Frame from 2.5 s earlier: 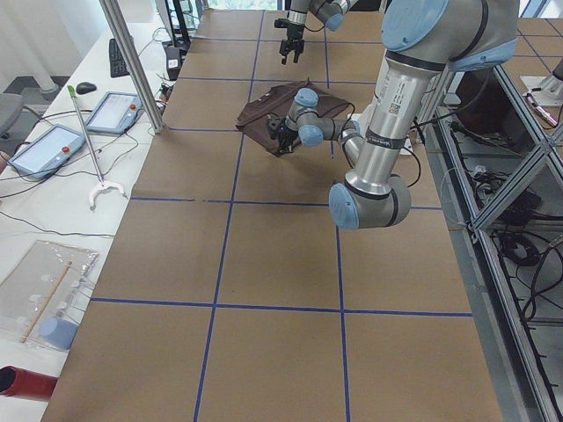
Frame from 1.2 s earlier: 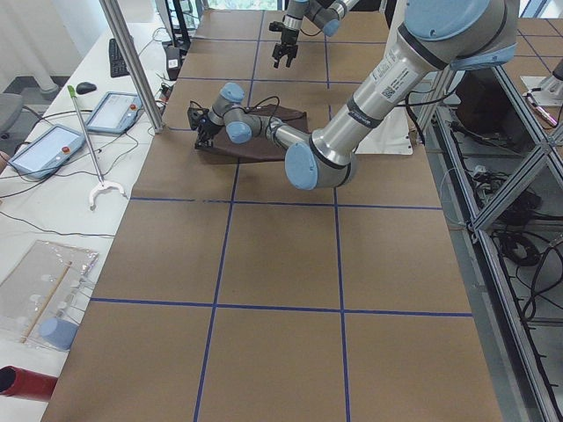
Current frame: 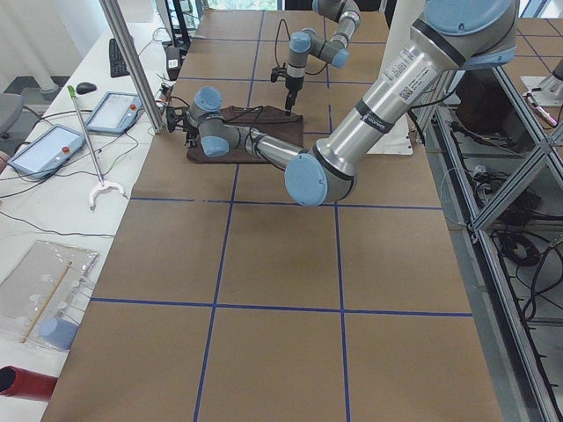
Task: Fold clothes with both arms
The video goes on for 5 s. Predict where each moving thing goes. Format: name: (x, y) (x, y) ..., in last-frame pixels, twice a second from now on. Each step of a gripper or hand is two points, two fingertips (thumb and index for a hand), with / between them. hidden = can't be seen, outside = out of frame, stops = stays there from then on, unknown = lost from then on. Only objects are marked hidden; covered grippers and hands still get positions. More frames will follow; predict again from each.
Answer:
robot's left gripper: (186, 145)/(185, 132) (187, 150)/(186, 137) (188, 151)/(187, 138) (188, 150)/(187, 137) (190, 147)/(189, 133) (193, 143)/(192, 129) (209, 139)/(208, 125) (215, 138)/(214, 123) stops
robot's right gripper: (288, 116)/(292, 106) (292, 124)/(293, 111) (294, 126)/(293, 112) (294, 121)/(293, 107) (296, 103)/(293, 90) (290, 103)/(287, 90) (286, 116)/(291, 106) (284, 115)/(294, 110) (289, 117)/(296, 113) stops

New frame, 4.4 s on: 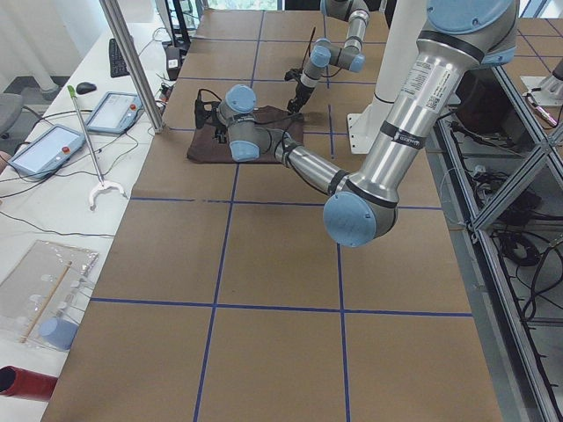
dark brown T-shirt: (248, 135) (248, 135) (248, 135) (249, 134) (249, 134) (250, 134) (250, 134) (251, 134) (252, 133) (259, 132) (266, 130)
robot's left gripper: (214, 138)/(214, 124) (215, 137)/(214, 122) (215, 136)/(214, 121) (215, 136)/(214, 121) (225, 139)/(223, 123) (272, 155)/(268, 142) (295, 162)/(291, 150) (301, 165)/(297, 156) (300, 158)/(300, 158) (306, 138)/(306, 138) (306, 106)/(306, 105)
robot's right gripper: (289, 117)/(296, 113) (290, 118)/(294, 115) (290, 118)/(294, 116) (292, 116)/(292, 116) (294, 110)/(294, 110) (295, 109)/(295, 108) (295, 109)/(295, 109) (295, 109)/(295, 109) (295, 109)/(296, 109) (299, 105)/(300, 104) (303, 85)/(304, 85)

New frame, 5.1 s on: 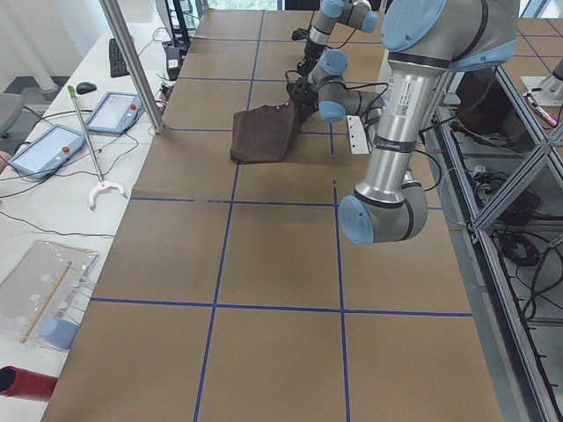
dark brown T-shirt: (268, 130) (262, 130) (256, 130) (249, 130) stops
robot's left gripper: (295, 104)/(295, 103) (259, 108)/(259, 108) (250, 121)/(250, 121) (216, 147)/(214, 141) (202, 151)/(199, 137) (210, 138)/(209, 126) (243, 132)/(243, 132) (259, 138)/(259, 138) (266, 142)/(266, 142) (258, 145)/(258, 145) (226, 147)/(226, 147)
robot's right gripper: (297, 84)/(297, 84) (273, 93)/(273, 92) (256, 98)/(257, 98) (224, 106)/(225, 106) (201, 92)/(212, 89) (217, 99)/(226, 96) (220, 91)/(226, 89) (221, 87)/(229, 84) (221, 86)/(231, 83) (224, 87)/(233, 84) (226, 90)/(236, 86)

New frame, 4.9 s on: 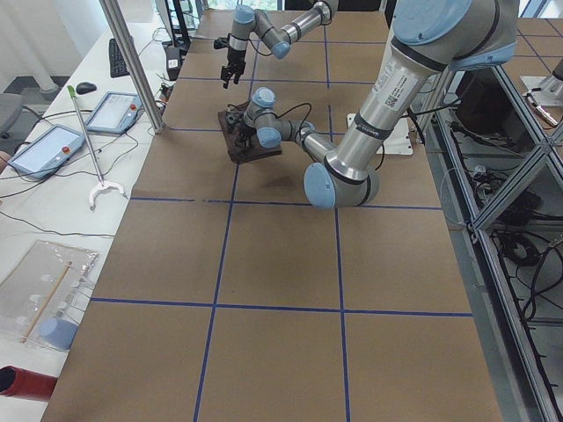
robot's left gripper: (240, 145)/(240, 145) (192, 160)/(192, 160) (203, 146)/(203, 146) (217, 142)/(216, 139) (222, 138)/(221, 132) (224, 142)/(222, 137) (231, 145)/(230, 141) (229, 145)/(229, 145) (228, 141)/(228, 141) (226, 147)/(225, 141) (227, 148)/(226, 144)

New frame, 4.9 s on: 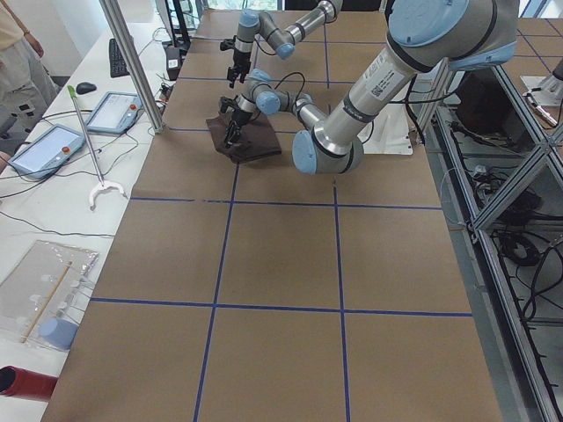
dark brown T-shirt: (245, 134) (245, 134) (245, 134) (244, 135) (238, 139) (234, 141) stops
human hand on the left: (43, 52)/(40, 57) (44, 51)/(41, 57) (46, 50)/(42, 57) (46, 50)/(43, 56) (43, 52)/(41, 58) (44, 47)/(42, 53) (47, 36)/(45, 43) (42, 38)/(39, 45) (35, 41)/(33, 48) (29, 45)/(27, 50) (30, 44)/(28, 49)
robot's left gripper: (226, 148)/(225, 144) (228, 149)/(228, 145) (227, 145)/(227, 145) (221, 146)/(221, 146) (206, 161)/(206, 161) (204, 170)/(204, 170) (201, 165)/(202, 163) (207, 151)/(208, 151) (204, 147)/(204, 146) (221, 139)/(222, 139) (241, 144)/(241, 144)

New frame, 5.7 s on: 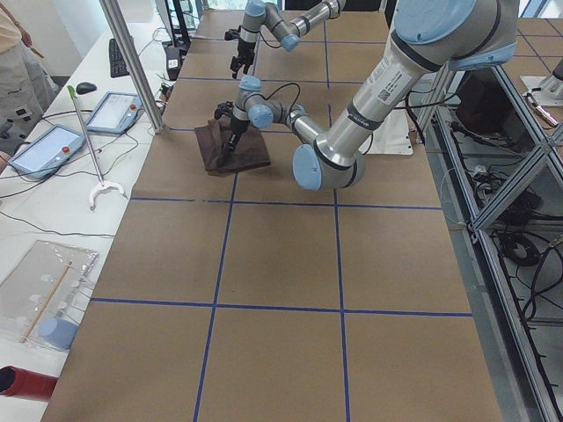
human hand on the left: (32, 42)/(29, 47) (39, 38)/(38, 44) (36, 41)/(34, 47) (31, 45)/(29, 51) (27, 49)/(25, 54) outside outside outside (49, 18)/(46, 27) (63, 50)/(57, 61) (77, 83)/(69, 96)
robot's left gripper: (228, 151)/(228, 151) (185, 157)/(185, 157) (167, 153)/(168, 152) (169, 159)/(170, 159) (137, 198)/(150, 184) (158, 231)/(176, 208) (195, 236)/(210, 211) (195, 234)/(210, 208) (195, 233)/(210, 208) (199, 236)/(213, 211) (201, 240)/(215, 215)
robot's right gripper: (235, 80)/(245, 75) (235, 79)/(245, 75) (235, 79)/(246, 75) (231, 63)/(241, 58) (233, 25)/(237, 17) (245, 5)/outside (247, 5)/outside (251, 5)/outside (253, 7)/outside (257, 8)/(259, 1) (259, 12)/(260, 4)

